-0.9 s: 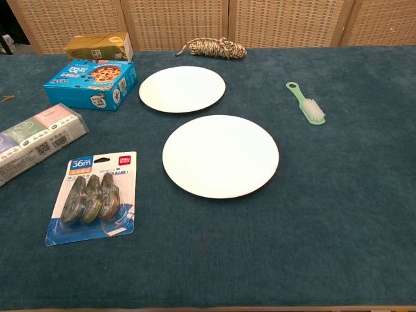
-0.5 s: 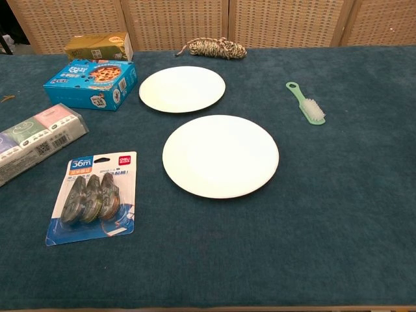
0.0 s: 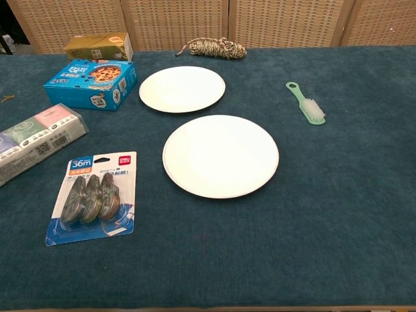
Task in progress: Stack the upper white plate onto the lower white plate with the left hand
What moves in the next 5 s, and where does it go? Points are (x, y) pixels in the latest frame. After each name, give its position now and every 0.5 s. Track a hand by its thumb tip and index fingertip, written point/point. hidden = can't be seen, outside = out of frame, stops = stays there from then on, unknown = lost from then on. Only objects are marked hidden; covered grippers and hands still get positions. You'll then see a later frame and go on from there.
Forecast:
white paper plate: (182, 89) (182, 89) (182, 89) (182, 89) (184, 87) (186, 76) (196, 68) (210, 73) (223, 90) (209, 116) (196, 133)
white paper plate: (220, 157) (220, 157) (220, 157) (220, 157) (220, 157) (220, 157) (220, 157) (220, 157) (220, 155) (218, 148) (217, 154)
left robot hand: outside (105, 102)/(131, 34) (145, 114)/(166, 58) (169, 122)/(185, 89) (175, 103)/(181, 101) (176, 77)/(182, 74) (181, 50)/(188, 52) (190, 46)/(197, 49) (195, 61)/(205, 64) (174, 93)/(183, 97) (149, 128)/(170, 114)

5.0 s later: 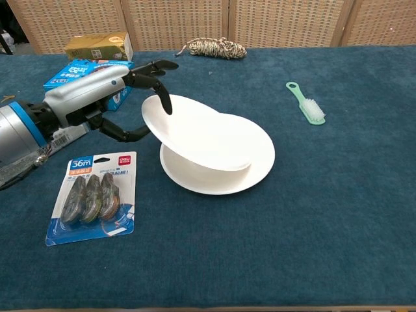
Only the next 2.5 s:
white paper plate: (196, 133) (187, 152) (199, 153) (216, 153) stops
left robot hand: (149, 128)/(170, 114) (135, 160)/(163, 135) (148, 172)/(179, 138) (157, 185)/(198, 119) (125, 158)/(170, 81) outside

